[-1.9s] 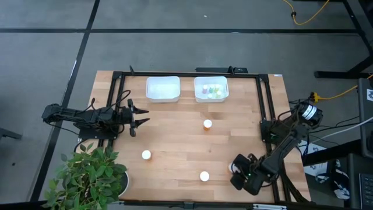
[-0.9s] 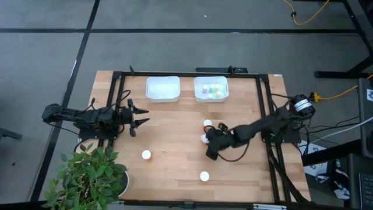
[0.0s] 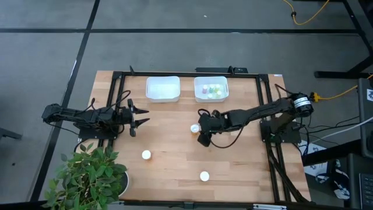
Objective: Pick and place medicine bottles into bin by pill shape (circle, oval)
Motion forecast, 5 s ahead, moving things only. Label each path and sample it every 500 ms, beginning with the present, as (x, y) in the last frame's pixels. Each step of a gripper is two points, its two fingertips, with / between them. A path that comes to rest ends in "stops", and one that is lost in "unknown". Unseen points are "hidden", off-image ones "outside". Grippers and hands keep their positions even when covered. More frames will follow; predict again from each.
orange pill bottle with white cap: (205, 176) (205, 176) (205, 176) (203, 173) (195, 160) (183, 139) (174, 125) hidden hidden (174, 125) (174, 125)
robot's left gripper: (149, 112)/(150, 118) (149, 112)/(150, 118) (149, 112)/(150, 119) (149, 112)/(150, 119) (149, 112)/(150, 119) (149, 112)/(150, 119) (149, 112)/(150, 119) (149, 112)/(150, 119) (149, 112)/(150, 116) (150, 114)/(150, 118) (150, 125)/(148, 130)
robot's right gripper: (200, 133)/(203, 127) (208, 158)/(212, 152) (211, 198)/(216, 193) (207, 188)/(211, 184) (196, 168)/(200, 165) (183, 146)/(187, 144) (174, 129)/(178, 127) (168, 136)/(173, 133) (169, 157)/(173, 153) stops

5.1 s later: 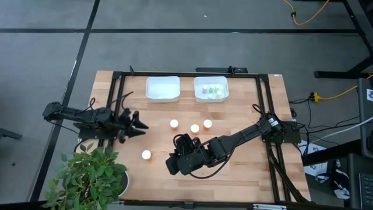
robot's left gripper: (149, 129)/(146, 133) (141, 141)/(138, 146) (141, 146)/(139, 151) (140, 146)/(138, 152) (140, 143)/(137, 153) (139, 144)/(136, 154) (143, 147)/(140, 157) (149, 152)/(145, 162) stops

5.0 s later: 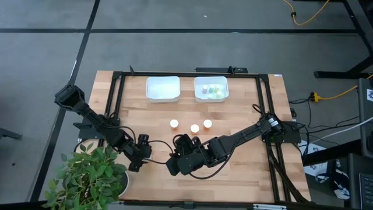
orange pill bottle with white cap: (147, 155) (149, 145) (152, 131) (158, 107) hidden hidden hidden (161, 93) hidden (161, 93) (161, 93)
robot's left gripper: (151, 151)/(148, 162) (151, 151)/(149, 160) (156, 135)/(154, 142) (159, 103)/(160, 110) (160, 88)/(164, 92) (159, 89)/(163, 93) (159, 89)/(164, 94) (166, 77)/(172, 82) (168, 88)/(172, 95) (150, 108)/(154, 117) (144, 116)/(146, 126)
robot's right gripper: (170, 155)/(175, 151) (170, 155)/(175, 151) (170, 154)/(174, 150) (178, 153)/(183, 150) (188, 146)/(194, 143) (190, 141)/(194, 138) (189, 140)/(194, 136) (190, 141)/(194, 137) (191, 144)/(195, 140) (191, 147)/(196, 143) (182, 149)/(186, 145)

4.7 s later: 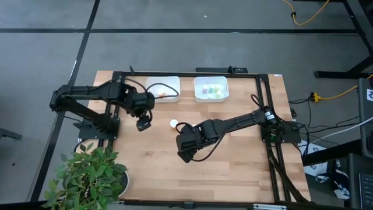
robot's left gripper: (144, 112)/(147, 121) (144, 117)/(146, 126) (145, 118)/(146, 128) (143, 112)/(145, 122) (144, 107)/(146, 117) (144, 106)/(147, 116) (144, 106)/(147, 115) (144, 103)/(148, 113) (144, 99)/(149, 109) stops
robot's right gripper: (190, 148)/(194, 144) (181, 144)/(185, 140) (188, 132)/(197, 125) (194, 137)/(203, 129) (191, 133)/(199, 126) (190, 134)/(198, 127) (191, 133)/(197, 127) (182, 118)/(187, 111) (173, 95)/(177, 89) (168, 89)/(173, 84) (170, 92)/(174, 86)

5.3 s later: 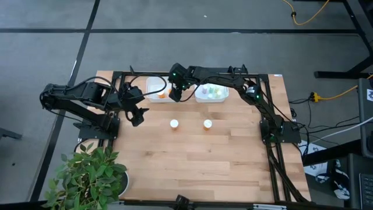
robot's left gripper: (144, 98)/(148, 108) (144, 99)/(148, 109) (144, 99)/(148, 109) (144, 99)/(148, 109) (144, 99)/(148, 109) (151, 97)/(155, 107) (170, 91)/(174, 99) (169, 85)/(172, 92) (168, 89)/(170, 96) stops
robot's right gripper: (172, 92)/(176, 86) (175, 94)/(178, 88) (174, 94)/(178, 88) (174, 95)/(178, 88) (163, 81)/(167, 75) (194, 65)/(201, 60) (224, 66)/(232, 60) (228, 66)/(235, 59) stops

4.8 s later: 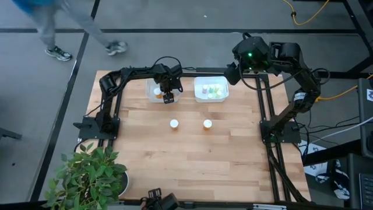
orange pill bottle with white cap: hidden hidden hidden (163, 98) hidden hidden (143, 144) (127, 150) (126, 151) (124, 152) (122, 153)
robot's left gripper: (168, 91)/(169, 99) (167, 92)/(168, 97) (169, 85)/(170, 90) (163, 97)/(163, 103) (164, 113)/(162, 119) (159, 126)/(157, 133) (143, 142)/(143, 149) (124, 147)/(124, 153) (120, 149)/(120, 155) stops

